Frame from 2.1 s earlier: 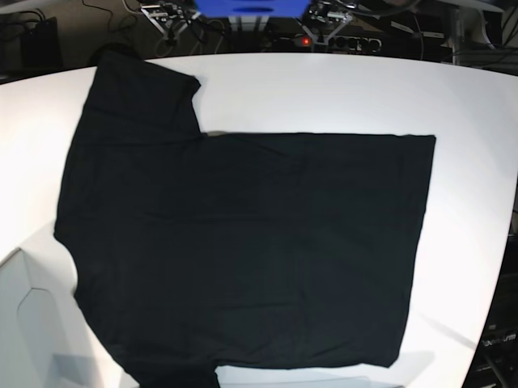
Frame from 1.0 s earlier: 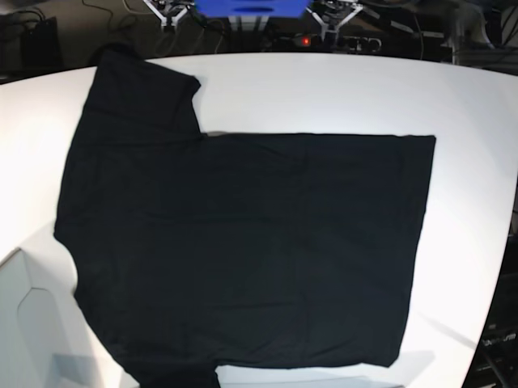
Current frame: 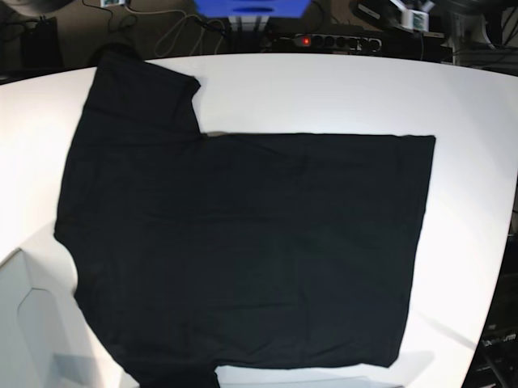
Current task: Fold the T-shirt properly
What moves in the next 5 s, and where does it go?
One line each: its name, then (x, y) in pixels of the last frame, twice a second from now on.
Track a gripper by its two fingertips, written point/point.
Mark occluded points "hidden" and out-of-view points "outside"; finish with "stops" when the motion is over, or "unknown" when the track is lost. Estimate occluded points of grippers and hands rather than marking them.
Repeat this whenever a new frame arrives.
black T-shirt: (230, 235) (230, 235) (230, 235) (230, 235) (230, 234) (229, 233) (229, 233) (229, 232) (228, 232) (228, 228) (228, 220)
robot's left gripper: (388, 27)/(388, 27) (435, 112)/(404, 111) (453, 143)/(427, 150) (438, 141)/(414, 148) (423, 140)/(423, 141) (418, 132)/(417, 132) (418, 132)/(417, 132) (419, 128)/(418, 128) (419, 128)/(419, 128) (431, 129)/(430, 129) (437, 106)/(436, 106)
robot's right gripper: (126, 9)/(125, 9) (125, 62)/(103, 65) (123, 74)/(101, 76) (123, 75)/(100, 77) (114, 81)/(92, 82) (106, 95)/(79, 96) (102, 103)/(76, 104) (106, 102)/(83, 101) (97, 99)/(95, 99) (72, 104)/(70, 104) (75, 70)/(73, 70)

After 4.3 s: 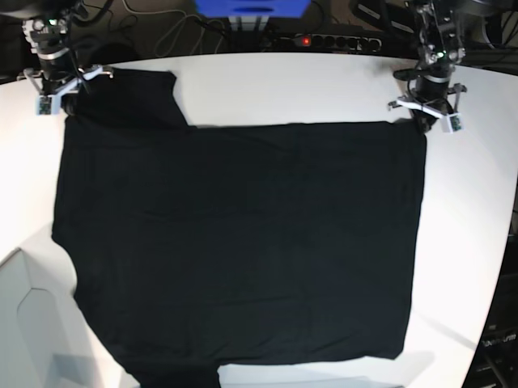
black T-shirt: (227, 231) (228, 223) (229, 216) (227, 235) (229, 254) (231, 261) stops
robot's left gripper: (423, 127)/(423, 128) (430, 114)/(429, 114) (438, 113)/(437, 113) (444, 174)/(443, 174) (444, 216)/(443, 216) (443, 221)/(442, 222) (439, 226)/(438, 227) (441, 235)/(424, 244) (428, 191)/(410, 200) (436, 177)/(419, 188) (427, 180)/(421, 184)
robot's right gripper: (74, 112)/(72, 112) (75, 79)/(73, 79) (72, 78)/(70, 78) (61, 161)/(59, 161) (61, 236)/(59, 236) (87, 276)/(85, 276) (96, 274)/(94, 274) (100, 270)/(79, 270) (99, 236)/(77, 239) (77, 223)/(55, 223) (57, 221)/(36, 220)

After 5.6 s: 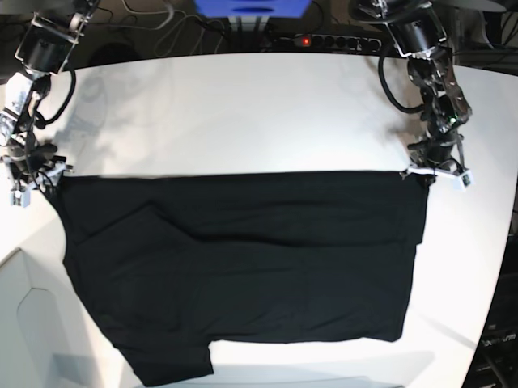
black T-shirt: (231, 261) (230, 247) (229, 263) (228, 257) (227, 216) (226, 181) (227, 171) (234, 166) (240, 161) stops
robot's left gripper: (424, 181)/(423, 182) (426, 167)/(425, 168) (444, 194)/(443, 194) (452, 237)/(451, 238) (449, 164)/(447, 165) (436, 98)/(435, 98) (442, 85)/(440, 86) (483, 86)/(458, 104) (490, 184)/(461, 202) (448, 242)/(417, 255) (429, 238)/(400, 249)
robot's right gripper: (60, 192)/(41, 189) (49, 179)/(46, 179) (29, 209)/(25, 209) (19, 263)/(16, 263) (24, 159)/(20, 159) (34, 102)/(31, 102) (39, 100)/(24, 101) (44, 136)/(14, 139) (93, 239)/(65, 241) (113, 249)/(88, 249) (121, 245)/(102, 247)

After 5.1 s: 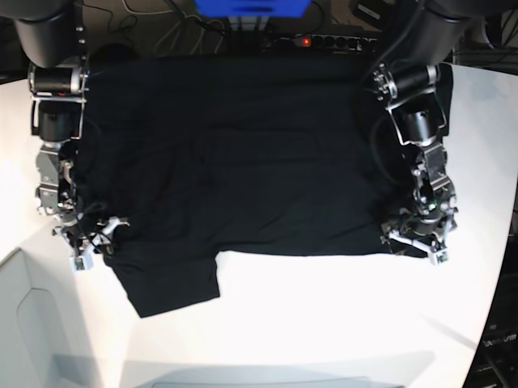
black T-shirt: (240, 161) (240, 161) (240, 161) (239, 160) (241, 162) (243, 137) (241, 128) stops
robot's left gripper: (429, 240)/(399, 251) (437, 245)/(408, 257) (433, 246)/(410, 256) (420, 250)/(419, 251) (438, 246)/(437, 246) (448, 199)/(447, 200) (450, 163)/(449, 163) (447, 162)/(447, 163) (446, 159)/(445, 159) (444, 154)/(443, 155) (442, 153)/(441, 153)
robot's right gripper: (119, 245)/(106, 246) (115, 245)/(113, 245) (115, 243)/(112, 243) (112, 248)/(109, 248) (83, 248)/(80, 249) (71, 202)/(68, 203) (82, 170)/(79, 170) (83, 156)/(66, 160) (80, 193)/(62, 196) (117, 209)/(94, 213) (113, 202)/(111, 202)

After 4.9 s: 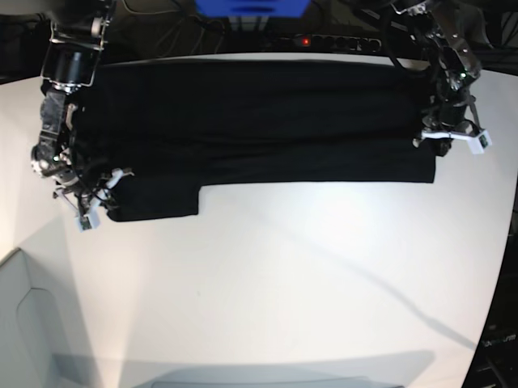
black T-shirt: (243, 126) (244, 124) (245, 121) (244, 119) (240, 115) (240, 115) (240, 115) (240, 115) (240, 116) (239, 123) (220, 128)
robot's left gripper: (441, 153)/(440, 153) (443, 154)/(442, 154) (452, 163)/(452, 164) (445, 157)/(444, 157) (439, 145)/(438, 146) (442, 134)/(441, 135) (449, 123)/(430, 133) (463, 124)/(439, 136) (445, 113)/(423, 125) (434, 119)/(432, 120) (422, 151)/(420, 152)
robot's right gripper: (117, 205)/(113, 206) (86, 200)/(85, 201) (79, 133)/(78, 133) (76, 98)/(75, 98) (65, 94)/(63, 94) (77, 95)/(75, 96) (62, 103)/(40, 105) (100, 102)/(78, 105) (118, 102)/(97, 106) (117, 112)/(96, 115) (116, 117)/(95, 120)

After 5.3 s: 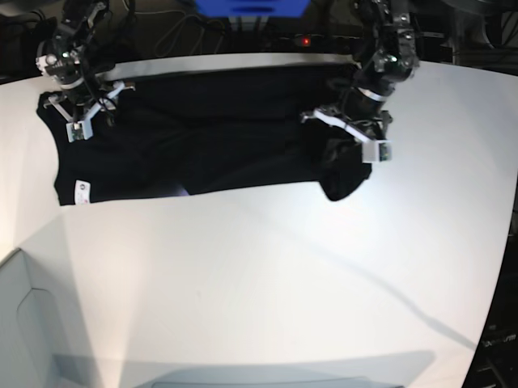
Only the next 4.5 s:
black T-shirt: (209, 132) (191, 136) (180, 137) (174, 138) stops
robot's left gripper: (333, 155)/(330, 156) (240, 163)/(237, 162) (197, 160)/(195, 159) (173, 166)/(171, 165) (182, 179)/(161, 166) (246, 192)/(220, 182) (215, 148)/(193, 134) (163, 137)/(145, 116) (312, 170)/(286, 163) (316, 162)/(291, 157)
robot's right gripper: (115, 120)/(95, 123) (110, 126)/(89, 129) (110, 126)/(89, 129) (109, 126)/(89, 129) (108, 126)/(88, 130) (104, 135)/(84, 139) (104, 138)/(84, 141) (104, 138)/(83, 141) (79, 168)/(57, 170) (67, 166)/(47, 166)

